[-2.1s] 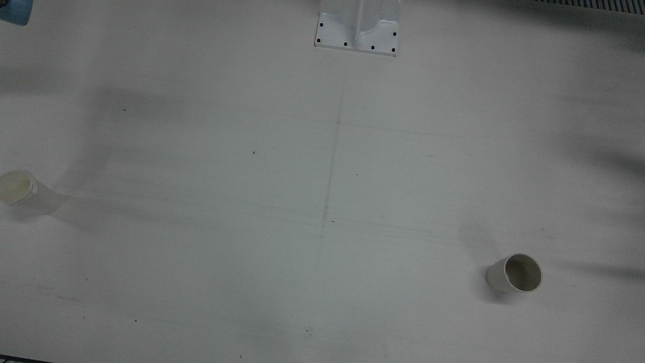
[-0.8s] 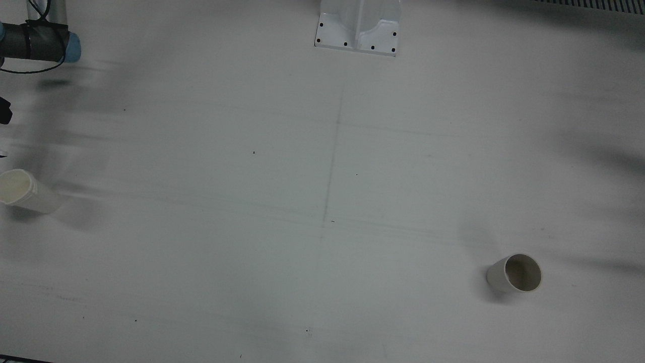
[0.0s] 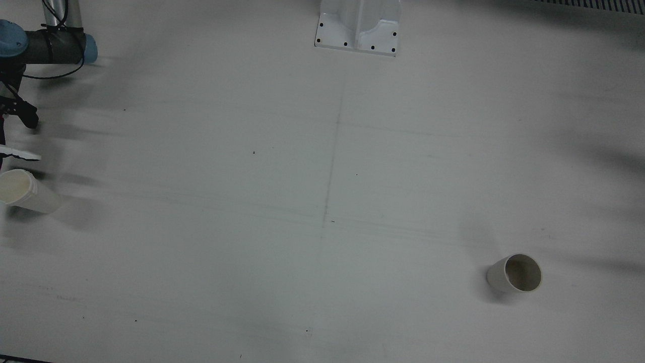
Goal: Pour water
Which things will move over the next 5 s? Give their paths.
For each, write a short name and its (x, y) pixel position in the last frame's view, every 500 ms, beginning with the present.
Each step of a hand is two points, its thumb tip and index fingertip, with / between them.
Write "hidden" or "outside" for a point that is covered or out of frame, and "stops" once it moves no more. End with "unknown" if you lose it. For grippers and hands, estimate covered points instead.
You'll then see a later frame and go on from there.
left robot hand: (40, 158)/(0, 224) (51, 166)/(2, 232) (60, 173)/(7, 237) (55, 181)/(20, 224) (51, 189)/(33, 212) outside outside outside outside outside outside

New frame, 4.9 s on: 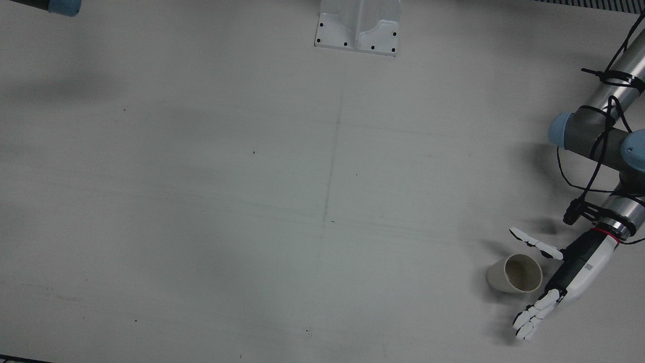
beige cup: (514, 274) (506, 271) (503, 274) (505, 278) (433, 239) (348, 192) (271, 151) (256, 148) (241, 145) (328, 179) (430, 220)
right robot hand: (510, 229)/(515, 327) (493, 231)/(496, 328) (483, 244)/(491, 332) (485, 257)/(482, 295) (422, 221)/(408, 249) (347, 175)/(322, 200) (279, 134)/(244, 157) (264, 130)/(225, 155) (249, 125)/(206, 153) (326, 159)/(295, 188) (417, 200)/(401, 228)

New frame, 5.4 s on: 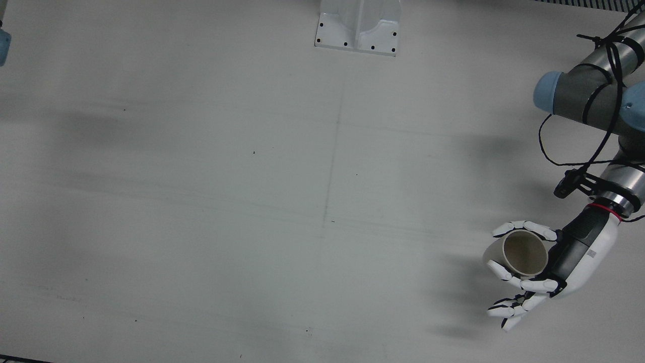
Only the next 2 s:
beige cup: (516, 254) (540, 257) (556, 258) (561, 259) (566, 259)
right robot hand: (494, 234)/(489, 262) (518, 238)/(514, 265) (535, 241)/(531, 267) (541, 241)/(537, 267) (547, 241)/(543, 267)

